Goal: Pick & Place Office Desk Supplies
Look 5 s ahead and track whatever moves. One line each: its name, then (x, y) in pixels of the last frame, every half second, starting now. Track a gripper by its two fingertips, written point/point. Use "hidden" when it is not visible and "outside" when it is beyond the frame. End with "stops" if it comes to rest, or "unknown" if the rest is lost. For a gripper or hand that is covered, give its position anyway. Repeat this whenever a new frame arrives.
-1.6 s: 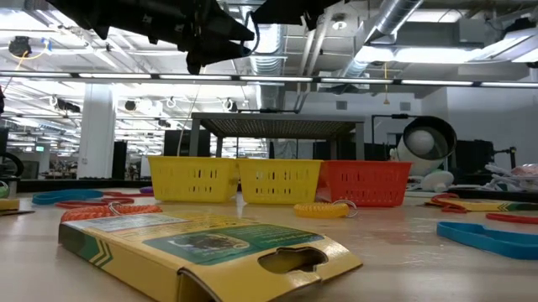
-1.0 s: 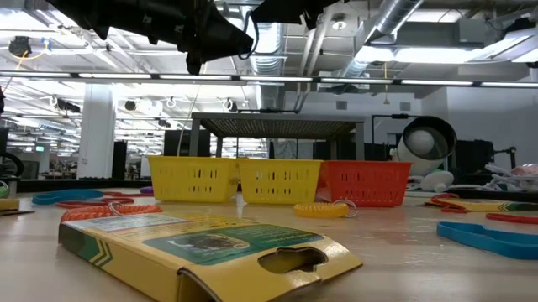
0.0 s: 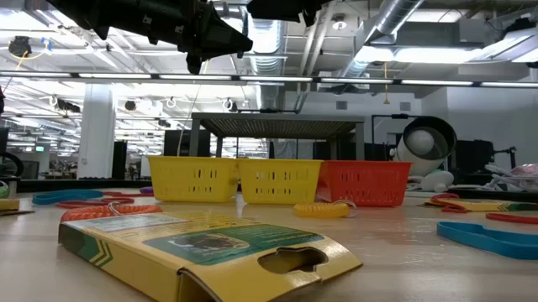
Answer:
blue rubber band: (242, 38) (249, 34) (255, 29) (280, 55) (309, 89) (336, 102) (336, 125) (346, 123) hidden hidden hidden
robot's left gripper: (251, 45)/(251, 45) (251, 44)/(251, 44) (261, 21)/(261, 21) (289, 49)/(289, 49) (321, 69)/(321, 69) (342, 92)/(342, 91) (345, 107)/(345, 107) (348, 106)/(349, 106) (353, 106)/(354, 99) (344, 63)/(346, 52) outside
robot's right gripper: (249, 10)/(252, 15) (251, 8)/(259, 19) outside/(308, 2) (333, 16)/(338, 21) (361, 18)/(367, 23) (365, 22)/(371, 27) (366, 23)/(373, 28) (367, 22)/(374, 26) (367, 22)/(374, 26) (367, 22)/(374, 26) (360, 18)/(369, 24)

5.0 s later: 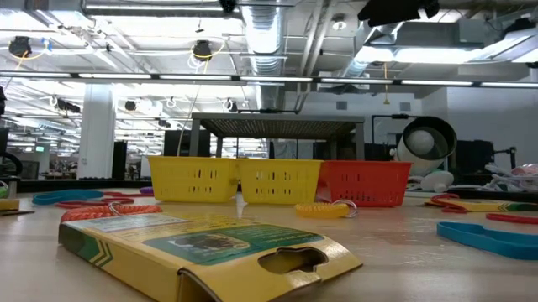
robot's right gripper: (360, 18)/(369, 24) (347, 10)/(358, 19) outside outside/(353, 2) (362, 11)/(352, 37) (366, 84)/(352, 99) (356, 154)/(336, 150) (336, 192)/(317, 187) (330, 199)/(313, 196) (331, 200)/(313, 197) (343, 246)/(325, 237)

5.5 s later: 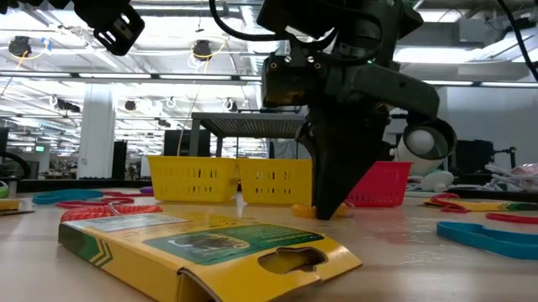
yellow coil keychain: (322, 211) (310, 209) (260, 137) (221, 31) hidden hidden hidden hidden hidden hidden hidden
robot's right gripper: (328, 235)/(325, 233) (302, 213)/(301, 213) (259, 140)/(259, 141) outside outside outside outside outside outside outside outside

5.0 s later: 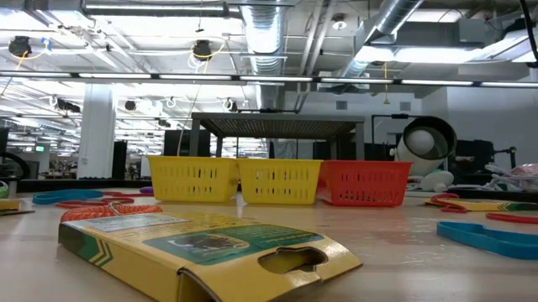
yellow coil keychain: hidden hidden hidden hidden (203, 56) (198, 92) (194, 111) (195, 136) (197, 149) hidden hidden
robot's left gripper: outside outside outside outside (202, 52)/(201, 49) (199, 87)/(198, 85) (194, 110)/(193, 108) (191, 130)/(191, 128) (201, 139)/(201, 138) (200, 143)/(200, 139) (208, 81)/(205, 69)

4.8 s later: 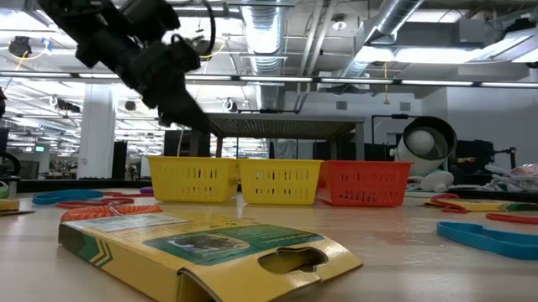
robot's left gripper: (209, 127)/(207, 119) (174, 6)/outside (144, 8)/outside outside outside (127, 7)/outside (131, 13)/outside stops
robot's right gripper: outside outside outside outside (428, 72)/(411, 100) (524, 123)/(488, 141) outside/(532, 197) outside/(520, 206) outside/(522, 210) outside/(536, 233) outside/(534, 233)

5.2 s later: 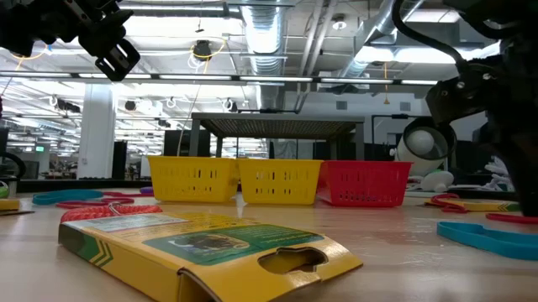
red rubber band: (514, 218) (501, 206) (470, 140) (422, 79) (373, 67) (344, 73) (345, 107) (342, 143) (344, 163) hidden hidden
robot's left gripper: (131, 12)/outside (131, 12)/outside (131, 12)/outside (133, 3)/outside outside outside outside stops
robot's right gripper: outside outside (457, 119)/(456, 119) (404, 38)/(404, 38) (363, 31)/(363, 31) (339, 52)/(339, 52) (336, 91)/(336, 91) (344, 132)/(344, 132) (355, 161)/(355, 161) (357, 163)/(357, 163) (358, 165)/(358, 165)

